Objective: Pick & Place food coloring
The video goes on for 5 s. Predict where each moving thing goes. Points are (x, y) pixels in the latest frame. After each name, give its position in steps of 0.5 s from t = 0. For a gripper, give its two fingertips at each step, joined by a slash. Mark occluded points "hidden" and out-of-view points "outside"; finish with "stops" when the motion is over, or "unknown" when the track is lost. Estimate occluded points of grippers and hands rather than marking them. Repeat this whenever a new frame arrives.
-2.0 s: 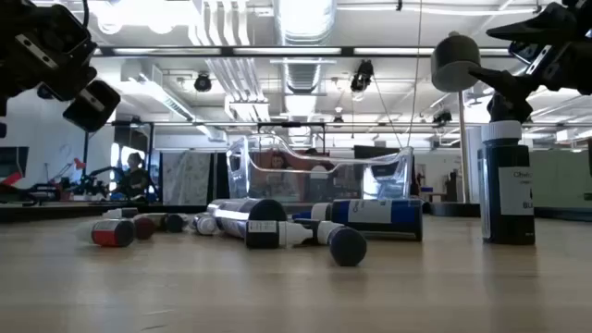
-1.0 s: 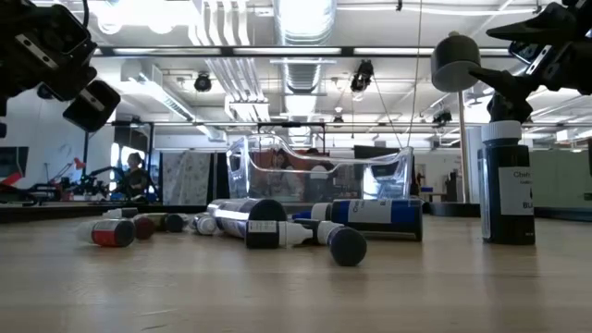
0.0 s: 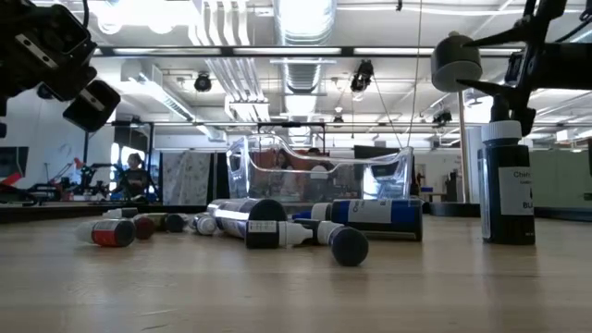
large black food coloring bottle: (506, 178) (506, 178) (506, 178) (506, 178) (506, 178) (507, 178) (491, 177) (452, 175) (412, 173) (389, 176) (390, 183)
robot's right gripper: (459, 50)/(454, 82) (457, 62)/(458, 95) (530, 83)/(527, 103) (571, 81)/(510, 101) (523, 120)/(473, 130) (516, 131)/(484, 139) (488, 127)/(473, 132) (369, 47)/(371, 52) (371, 142)/(374, 143) (385, 148)/(389, 150) (446, 120)/(429, 134)

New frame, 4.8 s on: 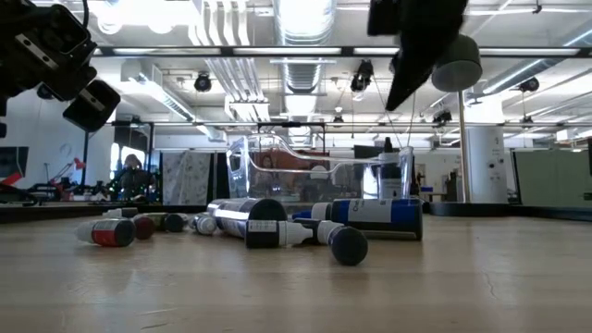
large blue food coloring bottle: (364, 218) (364, 218) (364, 218) (368, 218) (371, 217) (381, 161) (393, 124) (413, 163) (422, 188) (415, 199) (413, 213)
robot's right gripper: (394, 104)/(390, 113) (421, 142)/(408, 158) (310, 191)/(320, 193) (310, 217)/(320, 213) (327, 222)/(328, 217) (308, 149)/(315, 151) (384, 120)/(398, 126) (404, 153)/(417, 157) (402, 155)/(422, 160) (400, 157)/(416, 160) (443, 145)/(452, 146)

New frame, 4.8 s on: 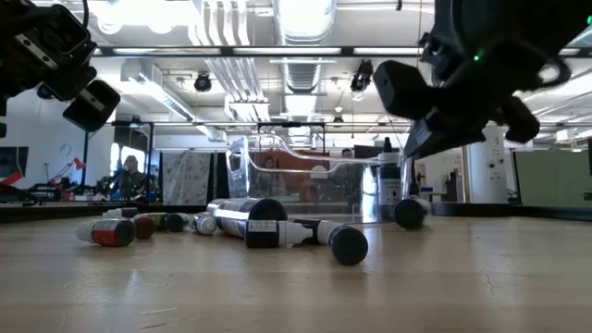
large blue food coloring bottle: (412, 213) (414, 213) (417, 213) (452, 215) (487, 216) (494, 215) (501, 215) (496, 204) (480, 179) (464, 154) (457, 157)
robot's right gripper: (408, 152)/(414, 153) (466, 152)/(491, 161) (428, 196)/(460, 209) (416, 219)/(450, 228) (462, 225)/(501, 232) (470, 207)/(506, 208) (454, 212)/(485, 212) (456, 219)/(482, 218) (465, 220)/(482, 220) (441, 150)/(454, 152) (429, 132)/(441, 132)

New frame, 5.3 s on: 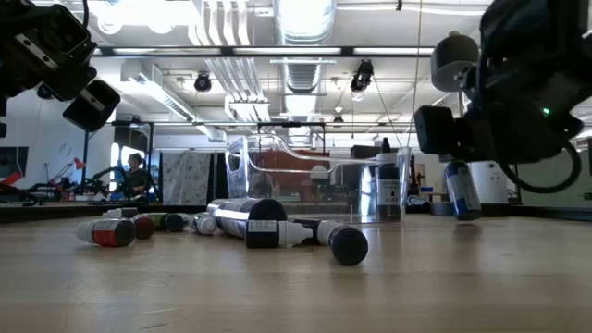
large blue food coloring bottle: (461, 184) (460, 183) (459, 184) (458, 184) (457, 185) (457, 185) (458, 185) (460, 185) (464, 186) (454, 164) (425, 110)
robot's right gripper: (442, 158)/(455, 159) (438, 145)/(455, 146) (443, 149)/(459, 149) (449, 132)/(482, 140) (453, 147)/(491, 154) (441, 158)/(472, 159) (443, 164)/(467, 163) (453, 169)/(474, 168) (453, 164)/(471, 164) (460, 164)/(472, 163) (417, 91)/(428, 93)

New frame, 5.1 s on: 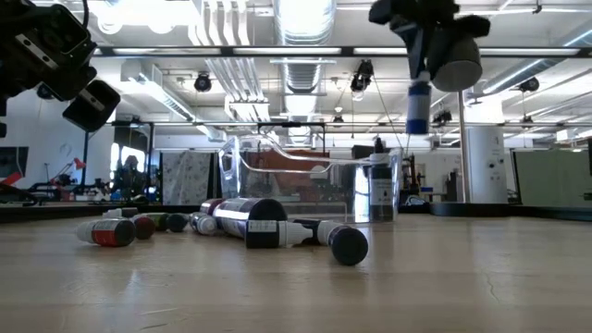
large blue food coloring bottle: (419, 99) (357, 132) (344, 174) (345, 180) (346, 185) stops
large violet food coloring bottle: (249, 218) (249, 218) (249, 218) (249, 218) (249, 218) (249, 218) (249, 218) (248, 218) (263, 218) (345, 217) (428, 217)
robot's right gripper: (416, 79)/(426, 81) (354, 112)/(362, 112) (340, 152)/(348, 152) (352, 160)/(361, 161) (345, 155)/(362, 155) (329, 85)/(338, 96) (315, 139)/(328, 154) (231, 198)/(270, 210) (267, 227)/(293, 226) (420, 218)/(427, 216) (462, 173)/(456, 179)

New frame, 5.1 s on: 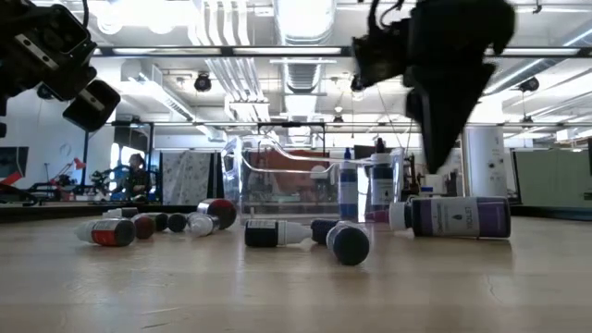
large violet food coloring bottle: (445, 216) (448, 215) (451, 213) (447, 207) (434, 196) (422, 185) (423, 183) (427, 182) stops
robot's right gripper: (437, 166)/(431, 174) (384, 212)/(394, 208) (393, 234)/(400, 228) (379, 150)/(387, 151) (390, 117)/(404, 122) (395, 160)/(411, 163) (395, 144)/(410, 146) (399, 145)/(415, 147) (397, 134)/(420, 138) (401, 127)/(438, 141) (408, 151)/(440, 159)

